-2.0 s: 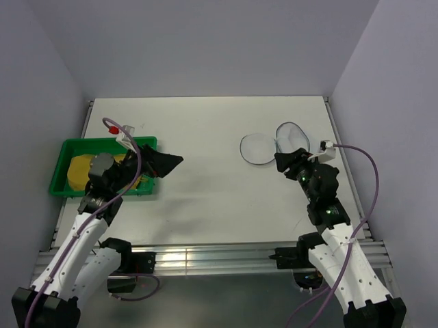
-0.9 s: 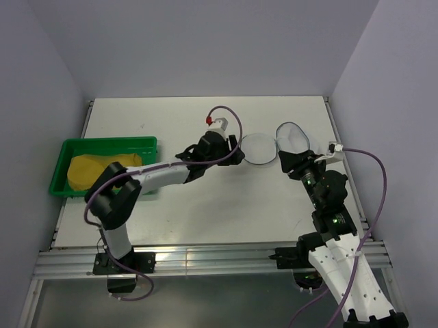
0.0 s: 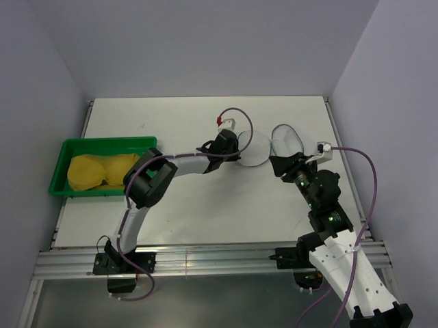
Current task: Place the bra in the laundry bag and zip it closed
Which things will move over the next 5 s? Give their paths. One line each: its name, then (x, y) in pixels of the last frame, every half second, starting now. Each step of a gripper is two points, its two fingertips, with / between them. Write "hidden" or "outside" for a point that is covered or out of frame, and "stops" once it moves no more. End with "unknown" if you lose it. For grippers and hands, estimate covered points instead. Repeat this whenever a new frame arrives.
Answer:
yellow bra: (105, 171) (105, 171) (105, 171) (105, 171) (105, 171) (105, 171) (105, 171) (105, 171) (105, 171) (107, 169) (127, 147)
white mesh laundry bag: (274, 146) (259, 157) (251, 170) (250, 170) (249, 174) stops
robot's left gripper: (239, 153)/(239, 153) (226, 153)/(226, 153) (217, 163)/(217, 163) (217, 163)/(217, 163) (197, 171)/(215, 172) (142, 149)/(160, 141) (115, 176)/(134, 165) (116, 176)/(134, 168) (118, 176)/(127, 172) (121, 165)/(121, 165) (121, 144)/(121, 144)
robot's right gripper: (270, 156)/(278, 158) (270, 156)/(286, 160) (275, 154)/(284, 156) (278, 155)/(278, 155) (263, 156)/(271, 157) (256, 158)/(267, 158) (255, 158)/(266, 158) (251, 160)/(262, 159) (249, 161)/(259, 160) (248, 162)/(258, 160) (230, 173)/(237, 169)

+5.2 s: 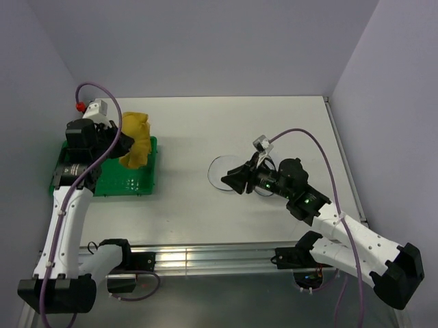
yellow bra: (135, 139) (167, 149) (184, 188) (187, 208) (189, 215) (189, 217) (182, 204) (186, 195) (194, 188) (192, 187) (180, 183)
robot's left gripper: (132, 140)/(132, 140) (158, 153)/(158, 153) (174, 192)/(174, 192) (179, 208)/(179, 208) (182, 210)/(182, 210) (184, 209)/(183, 210) (164, 177)/(173, 197) (169, 173)/(182, 185) (179, 173)/(186, 181) (183, 172)/(183, 172) (182, 164)/(182, 164)
robot's right gripper: (222, 178)/(228, 172) (211, 173)/(217, 147) (217, 182)/(217, 147) (210, 208)/(199, 174) (196, 220)/(183, 194) (187, 204)/(187, 204) (195, 176)/(195, 176) (200, 167)/(200, 167) (202, 165)/(202, 165) (205, 166)/(205, 166) (217, 195)/(220, 168)

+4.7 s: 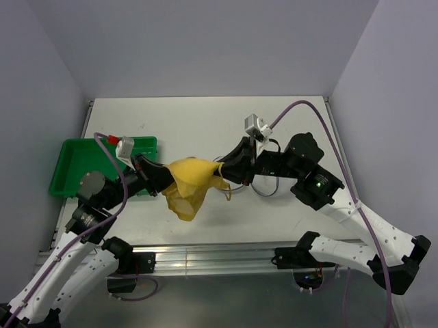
yellow bra: (190, 185) (174, 182) (182, 190) (181, 189) (181, 193) (182, 194) (188, 196) (192, 200) (192, 203) (192, 203) (192, 198)
robot's left gripper: (184, 169)/(184, 169) (182, 164)/(182, 164) (184, 167)/(184, 167) (186, 172)/(186, 172) (185, 175)/(185, 175) (185, 176)/(185, 176) (169, 168)/(177, 181) (163, 181)/(172, 197) (182, 181)/(188, 194) (185, 192)/(187, 205) (188, 197)/(188, 197)
robot's right gripper: (209, 170)/(209, 167) (223, 196)/(228, 169) (205, 183)/(214, 161) (199, 192)/(201, 169) (196, 194)/(198, 172) (197, 194)/(196, 185) (199, 193)/(199, 193) (202, 197)/(202, 197) (201, 204)/(201, 204) (200, 198)/(200, 198) (199, 196)/(199, 192)

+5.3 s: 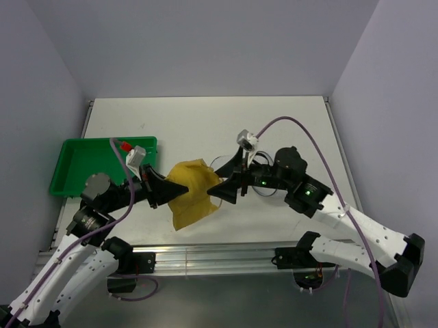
yellow bra: (193, 192) (198, 174) (207, 168) (213, 161) (209, 156) (210, 159) (222, 168) (220, 173) (223, 183) (232, 196) (231, 196)
white mesh laundry bag: (248, 174) (248, 174) (248, 174) (245, 174) (230, 174) (223, 181) (225, 182) (225, 183) (226, 184) (227, 194) (220, 202)
robot's left gripper: (187, 187)/(187, 187) (193, 169)/(193, 169) (206, 164)/(206, 164) (211, 158)/(211, 159) (200, 152)/(200, 152) (207, 156)/(207, 156) (223, 169)/(223, 169) (220, 176)/(220, 176) (228, 184)/(228, 184) (246, 186)/(246, 186) (240, 183)/(248, 187)
robot's right gripper: (207, 190)/(213, 173) (249, 155)/(262, 154) (270, 162)/(282, 162) (273, 163)/(273, 163) (243, 157)/(243, 157) (235, 160)/(235, 160) (235, 165)/(235, 165) (237, 165)/(237, 165) (234, 166)/(234, 166) (227, 172)/(227, 172) (230, 170)/(230, 170)

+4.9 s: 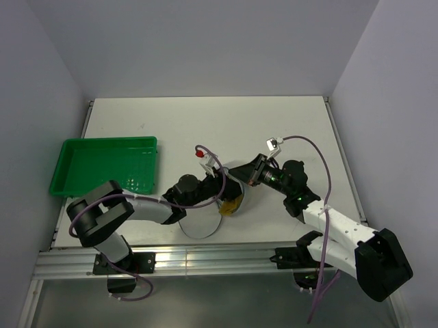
yellow bra: (231, 196) (229, 193) (225, 192) (223, 191) (223, 191) (221, 189) (223, 178) (225, 184) (224, 183) (226, 189) (228, 192)
white mesh laundry bag: (220, 202) (216, 203) (216, 200) (217, 198) (218, 198) (218, 192) (206, 170) (215, 177) (222, 171) (231, 180) (235, 187)
robot's left gripper: (241, 184)/(248, 187) (225, 181)/(240, 188) (212, 181)/(229, 191) (175, 203)/(189, 200) (168, 226)/(180, 220) (177, 212)/(177, 212) (175, 158)/(175, 158) (189, 171)/(189, 171) (202, 144)/(202, 144) (214, 160)/(214, 160) (221, 165)/(221, 165)
robot's right gripper: (230, 170)/(230, 170) (232, 169)/(232, 169) (234, 168)/(234, 168) (233, 168)/(233, 168) (233, 168)/(233, 168) (234, 168)/(234, 168) (237, 170)/(237, 170) (241, 172)/(241, 172) (238, 182)/(238, 182) (229, 187)/(239, 193) (241, 174)/(255, 167)

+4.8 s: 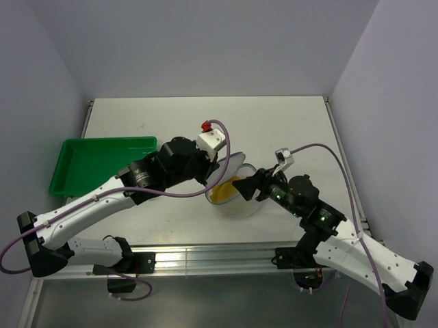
yellow bra: (227, 191) (233, 194) (236, 202) (233, 210) (230, 201) (227, 201) (225, 196) (226, 193) (222, 192) (216, 188) (216, 186)
white mesh laundry bag: (234, 186) (236, 189) (236, 193) (231, 190) (231, 180) (232, 177) (229, 180) (227, 182) (221, 187) (215, 193) (216, 195)
robot's left gripper: (219, 165)/(219, 165) (222, 169)/(222, 169) (220, 164)/(224, 168) (176, 179)/(187, 179) (196, 203)/(205, 201) (204, 200)/(204, 200) (202, 174)/(202, 174) (200, 168)/(200, 168) stops
robot's right gripper: (234, 181)/(247, 178) (239, 167)/(252, 154) (232, 164)/(232, 164) (237, 156)/(237, 156) (244, 145)/(244, 145) (245, 144)/(245, 144) (252, 155)/(252, 155) (241, 166)/(241, 166) (233, 168)/(233, 168) (222, 191)/(234, 178) (232, 180)/(245, 173)

